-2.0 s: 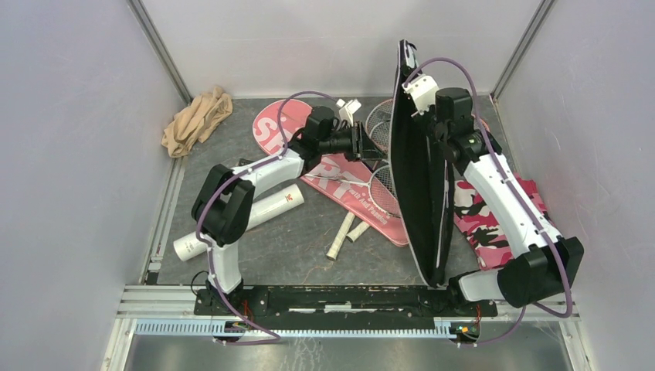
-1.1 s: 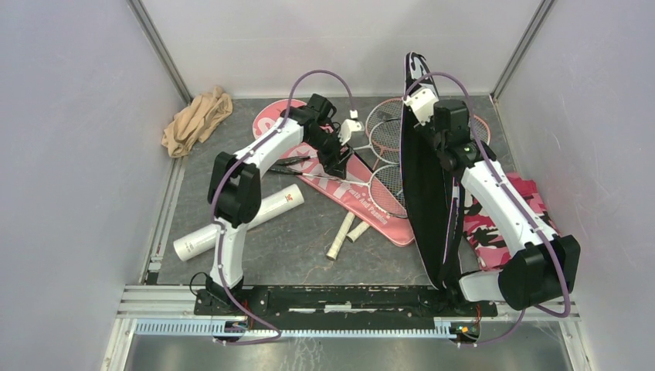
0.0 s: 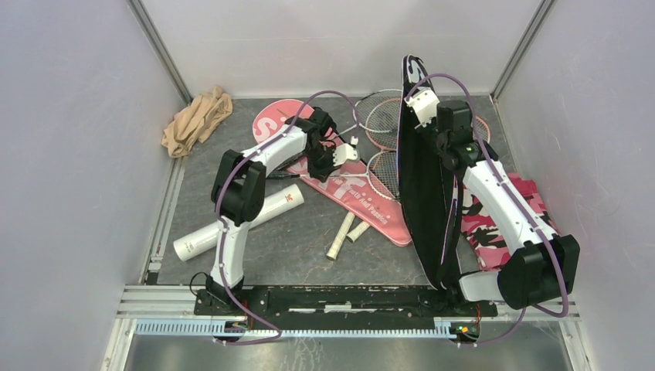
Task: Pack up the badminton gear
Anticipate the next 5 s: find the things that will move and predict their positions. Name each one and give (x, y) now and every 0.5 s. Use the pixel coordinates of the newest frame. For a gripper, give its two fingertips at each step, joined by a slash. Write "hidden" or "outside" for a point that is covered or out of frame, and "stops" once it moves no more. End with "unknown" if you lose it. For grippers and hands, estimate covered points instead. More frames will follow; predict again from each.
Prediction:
white racket with black grip: (344, 175) (321, 164) (293, 155) (287, 136) (307, 143) (331, 154) (356, 165) (379, 175) (402, 184) (404, 184) (408, 183)
robot's left gripper: (325, 181)/(325, 181) (314, 169)/(314, 169) (289, 158)/(289, 159) (275, 153)/(275, 154) (294, 166)/(294, 166) (320, 172)/(321, 172) (358, 170)/(358, 170) (398, 172)/(398, 172) (402, 188)/(410, 188) (402, 194)/(409, 194) (407, 195)/(407, 195)
robot's right gripper: (440, 133)/(440, 133) (446, 130)/(446, 130) (442, 130)/(442, 130) (440, 124)/(440, 124) (430, 124)/(430, 124) (423, 125)/(423, 125) (415, 130)/(415, 130) (415, 135)/(415, 135) (417, 133)/(417, 133) stops

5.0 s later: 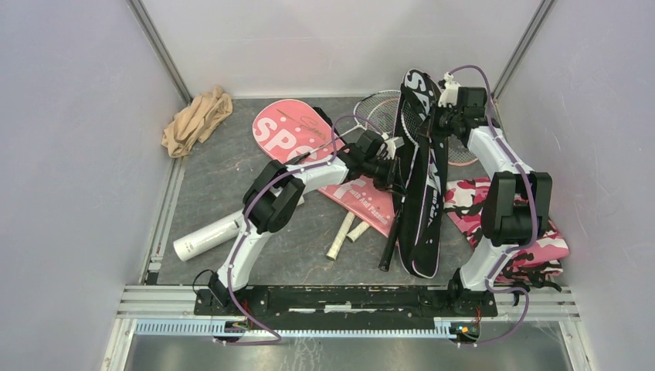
black racket bag: (421, 174) (422, 178) (423, 174) (424, 171) (425, 168) (428, 164) (431, 162) (434, 160) (441, 165) (448, 174) (448, 174)
white racket with black grip: (407, 183) (414, 178) (418, 178) (419, 177) (418, 174) (418, 171) (420, 169) (421, 166) (422, 162) (422, 154) (422, 154)
robot's left gripper: (407, 195)/(407, 195) (411, 188)/(411, 188) (419, 182)/(419, 182) (419, 184)/(419, 184) (419, 180)/(419, 180) (417, 177)/(417, 177) (421, 178)/(421, 178) (418, 175)/(418, 175) (415, 168)/(415, 168) (412, 163)/(412, 163) (413, 162)/(413, 162)
robot's right gripper: (419, 130)/(419, 130) (416, 139)/(416, 139) (416, 135)/(416, 135) (414, 133)/(414, 133) (414, 130)/(414, 130) (414, 128)/(414, 128) (412, 131)/(412, 131) (423, 126)/(423, 126) (426, 139)/(428, 138) (421, 167)/(428, 165) (419, 163)/(431, 158)

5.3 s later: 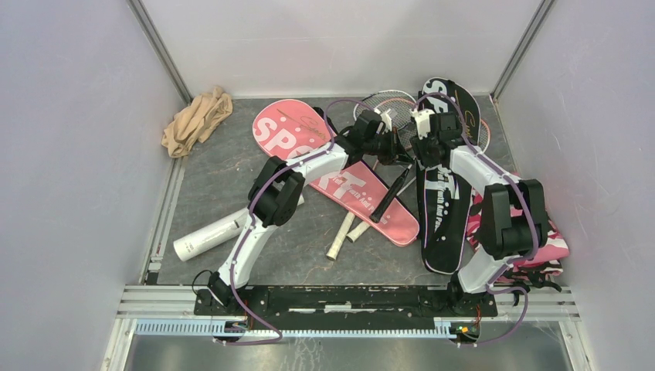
black racket bag: (448, 174) (448, 173) (435, 166) (413, 156) (401, 159) (405, 167) (408, 175) (410, 179) (411, 180) (415, 182) (419, 184)
white racket with black grip: (422, 154) (421, 153) (417, 147) (405, 140) (396, 146) (395, 162) (394, 177) (393, 185) (396, 183) (404, 180) (409, 182)
robot's left gripper: (413, 162)/(413, 162) (413, 162)/(413, 162) (412, 160)/(412, 160) (406, 139)/(406, 139) (386, 148)/(386, 148) (387, 166)/(387, 166) (382, 183)/(390, 184) (391, 184)/(398, 185) (399, 184)/(399, 184) (408, 180)/(408, 180) (419, 183)/(419, 183)
robot's right gripper: (422, 162)/(435, 157) (431, 159)/(432, 158) (430, 142)/(430, 142) (419, 123)/(419, 123) (404, 145)/(404, 145) (399, 156)/(399, 156) (402, 156)/(402, 156) stops

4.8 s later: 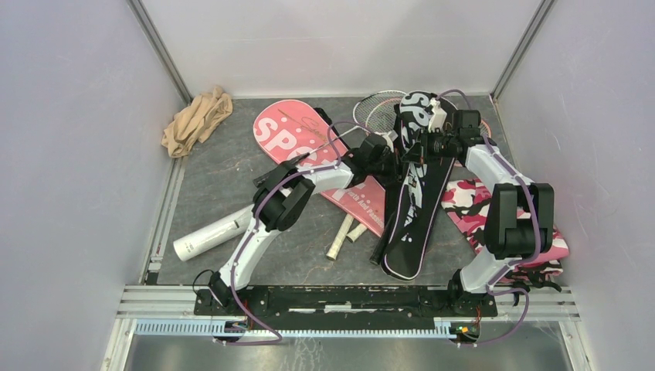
black racket bag: (418, 184) (423, 183) (428, 181) (429, 180) (429, 180) (429, 181) (430, 182) (431, 186) (433, 188) (434, 183) (435, 181)
white racket with black grip: (408, 181) (411, 184) (409, 190) (405, 194) (404, 194) (405, 196) (407, 198) (411, 193) (419, 181) (420, 177) (424, 177)
robot's left gripper: (415, 183)/(415, 183) (419, 186)/(422, 185) (407, 201)/(416, 198) (397, 203)/(410, 204) (385, 205)/(399, 210) (388, 224)/(398, 230) (390, 230)/(394, 232) (397, 221)/(400, 222) (407, 207)/(411, 208) (412, 197)/(416, 197) (422, 202)/(426, 202)
robot's right gripper: (403, 158)/(403, 158) (409, 159)/(409, 159) (416, 156)/(416, 156) (417, 155)/(417, 155) (417, 155)/(417, 155) (417, 156)/(417, 156) (417, 158)/(417, 158) (417, 164)/(417, 164) (415, 166)/(415, 166) (418, 160)/(418, 160) (419, 160)/(419, 160)

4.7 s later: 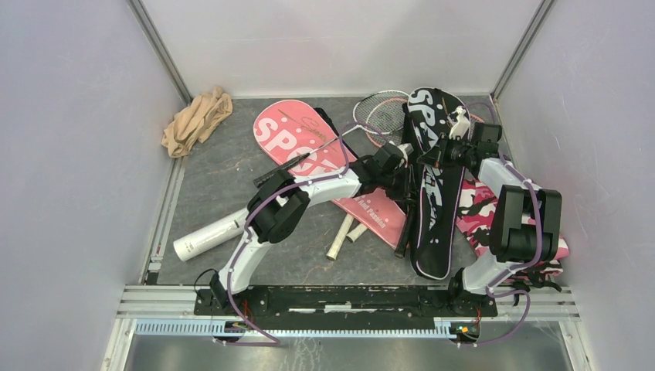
white racket with black grip: (421, 176) (427, 178) (428, 179) (427, 179) (427, 179) (428, 178) (426, 180) (419, 183) (413, 187) stops
robot's left gripper: (415, 199)/(419, 199) (429, 199)/(433, 199) (430, 201)/(436, 201) (431, 205)/(437, 204) (434, 207)/(440, 205) (439, 207)/(444, 203) (432, 209)/(443, 204) (420, 217)/(431, 215) (410, 218)/(425, 219) (394, 214)/(410, 219) (396, 224)/(407, 228)

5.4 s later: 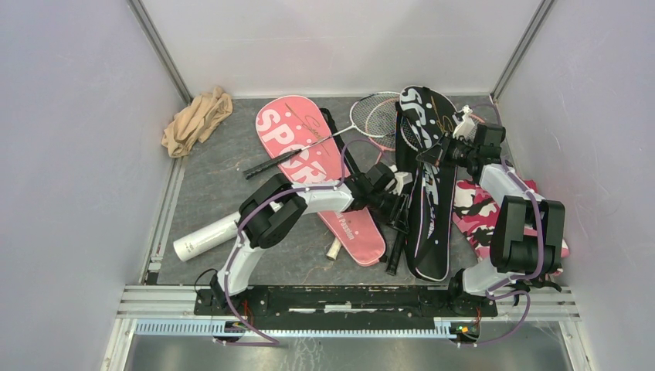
black racket bag: (428, 181) (433, 184) (434, 185) (435, 181) (435, 180) (432, 180) (431, 170) (429, 162) (427, 163) (426, 170) (424, 177)
white racket with black grip: (412, 188) (419, 184) (424, 184) (428, 180) (429, 178) (424, 179) (422, 168) (423, 159) (422, 159) (420, 167) (421, 174)
robot's left gripper: (401, 230)/(408, 232) (408, 227)/(412, 228) (415, 224)/(420, 224) (422, 223)/(426, 223) (433, 219)/(436, 218) (424, 221)/(427, 220) (412, 208)/(415, 207) (423, 207)/(426, 205) (432, 205)/(434, 203) (434, 194)/(437, 191) (420, 200)/(424, 197)

